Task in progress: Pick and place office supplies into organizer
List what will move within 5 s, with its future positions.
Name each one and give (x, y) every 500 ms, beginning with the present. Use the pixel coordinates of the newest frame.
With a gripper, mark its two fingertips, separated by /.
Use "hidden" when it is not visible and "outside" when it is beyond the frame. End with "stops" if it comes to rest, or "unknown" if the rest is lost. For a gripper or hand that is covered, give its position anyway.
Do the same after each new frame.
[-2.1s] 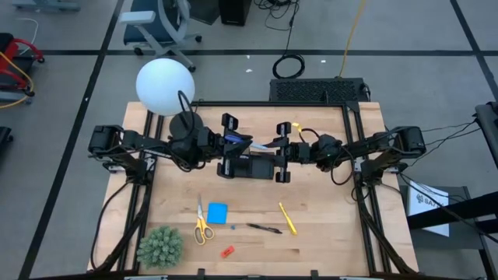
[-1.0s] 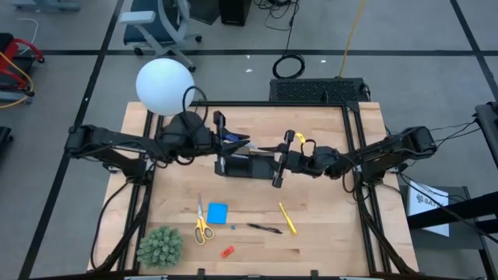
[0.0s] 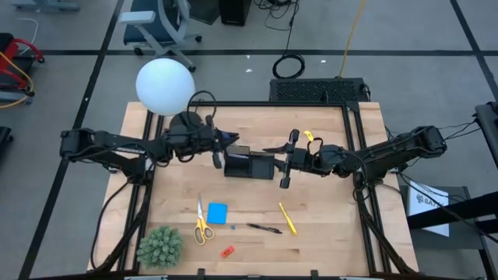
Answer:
robot's left gripper: (238, 135)/(239, 137) (231, 134)/(232, 136) (235, 140)/(236, 141) (237, 140)/(238, 141) (237, 139)/(238, 141) (238, 140)/(238, 142) (236, 143)/(236, 146) (231, 149)/(231, 152) (226, 152)/(226, 156) stops
robot's right gripper: (262, 154)/(263, 149) (262, 154)/(263, 149) (262, 154)/(263, 149) (262, 154)/(263, 150) (262, 154)/(263, 149) (262, 154)/(263, 149) (262, 154)/(263, 149) (261, 155)/(262, 150) (260, 161)/(261, 156) (260, 172)/(260, 167) (261, 174)/(261, 169)

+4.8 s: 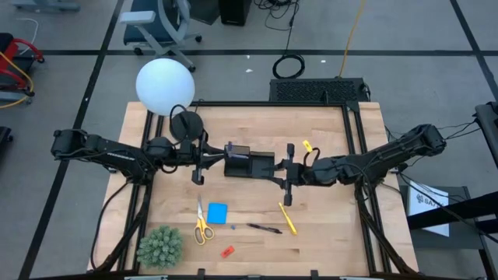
black pen: (264, 228) (264, 228) (264, 228) (264, 228) (264, 228) (264, 228) (263, 230) (262, 231) (261, 230) (257, 226) (251, 215)
robot's right gripper: (260, 175)/(261, 170) (255, 181)/(256, 176) (260, 200)/(260, 195) (270, 209)/(270, 205) (273, 229)/(272, 226) (274, 229)/(275, 225) (276, 232)/(276, 228) (276, 235)/(276, 231) (276, 233)/(276, 232) (272, 229)/(272, 228) (265, 215)/(265, 214)

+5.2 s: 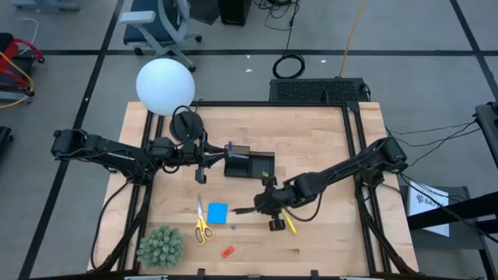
black pen: (249, 209) (248, 198) (248, 184) (253, 159) (252, 147) (251, 145) (243, 149) (239, 148) stops
robot's right gripper: (260, 208)/(260, 208) (258, 194)/(258, 194) (258, 178)/(258, 177) (262, 153)/(262, 153) (262, 141)/(261, 140) (260, 137)/(259, 137) (251, 143)/(250, 143) (244, 140)/(244, 140) (245, 140)/(242, 140) (248, 138)/(243, 137) (251, 128)/(250, 125)

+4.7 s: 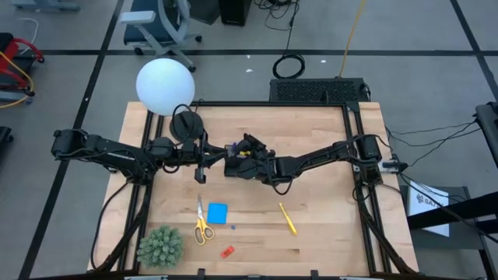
robot's left gripper: (227, 151)/(227, 154) (227, 151)/(227, 154) (227, 151)/(227, 154) (227, 151)/(227, 154) (227, 151)/(227, 154) (228, 148)/(228, 152) (227, 163)/(226, 167) (226, 173)/(224, 176) stops
robot's right gripper: (249, 134)/(246, 133) (252, 126)/(253, 122) (250, 149)/(252, 144) (260, 171)/(261, 166) (259, 185)/(260, 179) (263, 193)/(264, 189) (265, 205)/(265, 202) (261, 206)/(263, 203) (268, 205)/(270, 203) (264, 208)/(266, 206) (284, 212)/(288, 210)

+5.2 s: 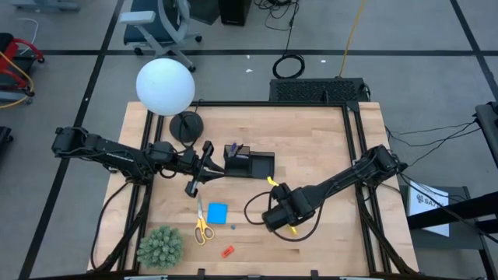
robot's right gripper: (283, 210)/(286, 208) (270, 216)/(273, 214) (255, 226)/(257, 224) (258, 235)/(261, 233) (275, 229)/(277, 226) (292, 222)/(294, 219) (288, 222)/(291, 218) (283, 222)/(291, 215) (282, 219)/(289, 214) (283, 219)/(289, 213) (282, 220)/(285, 217)

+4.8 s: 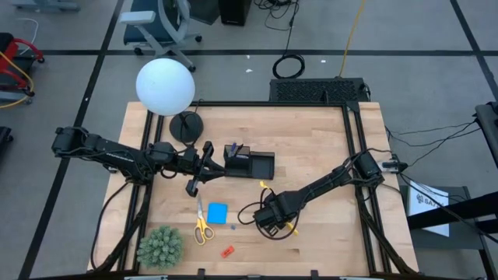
yellow pen: (286, 221) (286, 222) (284, 221) (273, 219) (263, 217) (263, 217) (263, 217) (263, 217) (263, 217) hidden hidden
robot's right gripper: (282, 220)/(286, 216) (283, 219)/(284, 218) (283, 220)/(283, 219) (268, 214)/(268, 214) (262, 207)/(262, 206) (265, 207)/(265, 207) (275, 206)/(275, 206) (278, 216)/(278, 216) (269, 223)/(272, 218) (269, 225)/(272, 218) (270, 227)/(274, 221)

